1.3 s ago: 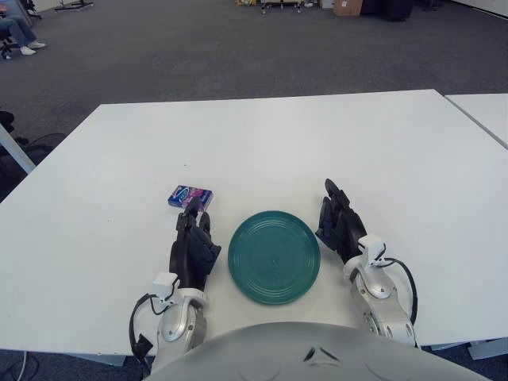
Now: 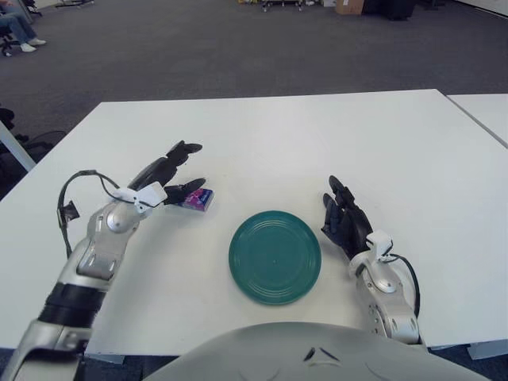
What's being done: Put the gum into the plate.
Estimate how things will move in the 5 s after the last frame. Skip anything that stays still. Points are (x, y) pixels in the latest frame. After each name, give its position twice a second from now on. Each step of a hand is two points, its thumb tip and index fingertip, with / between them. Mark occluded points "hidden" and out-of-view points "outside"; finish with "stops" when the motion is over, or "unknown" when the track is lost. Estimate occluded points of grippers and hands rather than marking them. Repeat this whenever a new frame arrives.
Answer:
blue and pink gum pack: (190, 198) (190, 198) (190, 198) (190, 198) (193, 198) (194, 198) (193, 196) (192, 195) (181, 204) (180, 175) (197, 167)
left robot hand: (204, 180)/(201, 147) (198, 186)/(199, 151) (199, 203)/(205, 168) (193, 214)/(201, 179) (194, 215)/(202, 184) (187, 210)/(203, 185) (183, 205)/(201, 183) (180, 202)/(200, 182) (168, 210)/(189, 189) (169, 185)/(189, 160) (188, 179)/(208, 153)

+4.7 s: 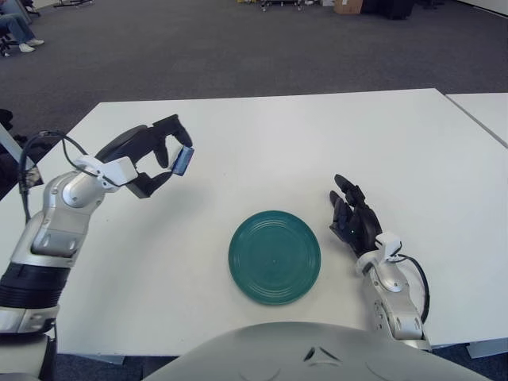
blue and pink gum pack: (182, 160) (208, 172) (237, 183) (261, 218) (285, 254) (288, 283) (279, 287) stops
left robot hand: (171, 172)/(190, 145) (198, 184)/(219, 158) (227, 194)/(250, 167) (250, 212)/(270, 192) (273, 230)/(289, 216) (275, 247)/(290, 234) (267, 261)/(289, 231) (257, 266)/(291, 210) (238, 210)/(234, 148) (215, 197)/(206, 165) (212, 210)/(205, 189)

